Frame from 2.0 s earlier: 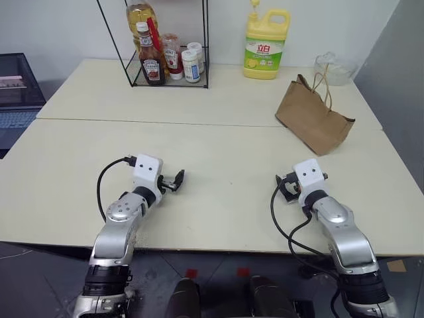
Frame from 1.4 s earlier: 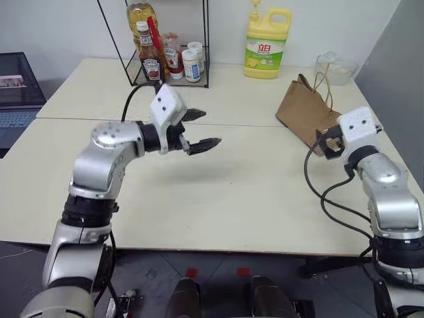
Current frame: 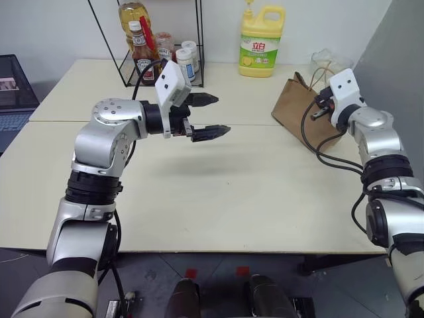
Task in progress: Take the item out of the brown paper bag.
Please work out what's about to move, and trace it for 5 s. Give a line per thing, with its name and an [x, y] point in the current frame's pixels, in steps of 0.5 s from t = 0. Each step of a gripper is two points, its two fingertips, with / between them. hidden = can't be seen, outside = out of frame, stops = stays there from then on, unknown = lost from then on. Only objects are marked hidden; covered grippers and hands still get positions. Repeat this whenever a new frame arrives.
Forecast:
brown paper bag: [310, 115] [299, 116] [285, 116] [264, 114] [227, 116] [193, 125] [194, 123] [195, 122] [189, 111] [196, 123] [202, 127]
left gripper: [219, 99]/[231, 129] [214, 100]/[226, 129] [207, 101]/[220, 130] [193, 107]/[208, 134] [170, 116]/[191, 140] [148, 125]/[174, 144] [147, 126]/[173, 145] [146, 127]/[172, 146] [148, 126]/[174, 146] [153, 125]/[178, 145] [159, 124]/[183, 144]
right gripper: [309, 105]/[319, 99] [298, 98]/[305, 93] [285, 89]/[289, 86] [260, 82]/[263, 80] [224, 86]/[227, 84] [188, 91]/[191, 89] [190, 89]/[194, 87] [193, 87]/[196, 85] [186, 74]/[189, 72] [195, 96]/[198, 94] [204, 103]/[207, 101]

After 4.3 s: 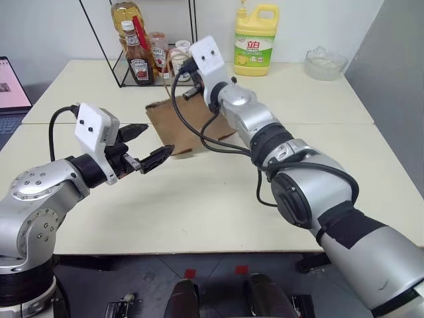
brown paper bag: [191, 121] [202, 127] [203, 128] [203, 129] [206, 132] [209, 135] [212, 138] [205, 144] [200, 167] [199, 172] [199, 172]
left gripper: [149, 126]/[175, 146] [158, 124]/[182, 144] [160, 123]/[184, 144] [159, 121]/[183, 142] [156, 108]/[181, 130] [151, 86]/[176, 108] [151, 67]/[175, 85] [175, 111]/[188, 118] [181, 152]/[186, 175] [181, 167]/[176, 198] [192, 186]/[178, 217]
right gripper: [189, 91]/[192, 89] [203, 103]/[207, 101] [204, 104]/[207, 102] [202, 106]/[207, 103] [209, 118]/[220, 107] [222, 132]/[238, 114] [240, 152]/[259, 129] [249, 171]/[269, 152] [251, 176]/[270, 158] [254, 182]/[272, 161] [254, 192]/[270, 167]

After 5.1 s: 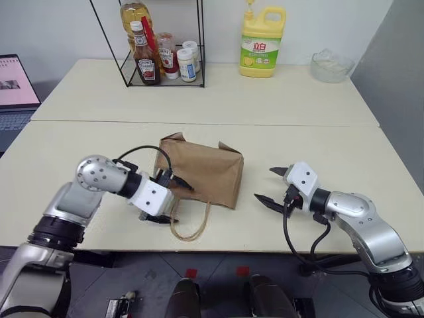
brown paper bag: [199, 172] [199, 172] [204, 162] [208, 155] [209, 152] [209, 152] [209, 150] [209, 148] [210, 150] [209, 150] [209, 143]
left gripper: [195, 190]/[179, 221] [199, 199]/[194, 213] [208, 158]/[209, 160] [216, 144]/[216, 146] [217, 136]/[217, 138] [217, 135]/[217, 138] [215, 123]/[215, 126] [213, 111]/[213, 113] [211, 95]/[211, 98] [210, 86]/[210, 89] [212, 87]/[212, 89]
right gripper: [254, 194]/[269, 169] [257, 194]/[272, 168] [254, 233]/[257, 196] [224, 219]/[225, 185] [197, 213]/[195, 184] [199, 204]/[196, 191] [210, 205]/[209, 197] [221, 206]/[221, 203] [234, 211]/[234, 208] [239, 215]/[241, 207] [227, 203]/[236, 171]

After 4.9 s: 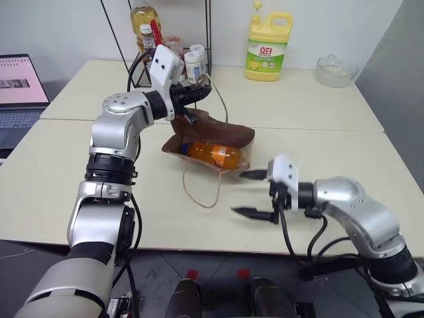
brown paper bag: [209, 143] [209, 142] [209, 141] [208, 140] [208, 141] [208, 143] [211, 144] [215, 145] [219, 146] [221, 146] [227, 149]
orange soda bottle: [213, 154] [212, 152] [211, 150] [209, 149] [208, 150] [207, 154] [208, 154] [208, 152] [209, 151] [212, 150] [217, 147]
right gripper: [231, 209]/[238, 175] [215, 178]/[226, 155] [203, 152]/[215, 138] [205, 157]/[213, 138] [206, 160]/[213, 139] [209, 164]/[214, 144] [211, 164]/[214, 144] [211, 161]/[212, 142] [211, 159]/[210, 140] [217, 160]/[217, 140] [224, 158]/[227, 136]

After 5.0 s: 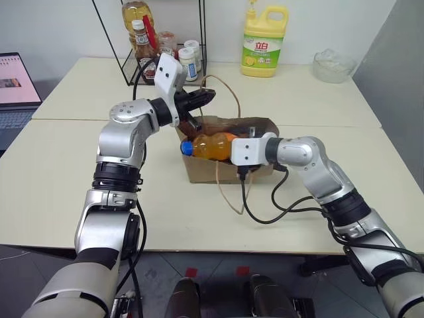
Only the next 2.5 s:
brown paper bag: [227, 149] [219, 143] stops
orange soda bottle: [217, 147] [229, 134] [278, 121] [317, 126] [309, 155] [309, 155]
right gripper: [224, 158]/[227, 136] [234, 150]/[238, 118] [276, 136]/[288, 113] [311, 138]/[327, 123] [305, 168]/[325, 147] [305, 167]/[323, 145]

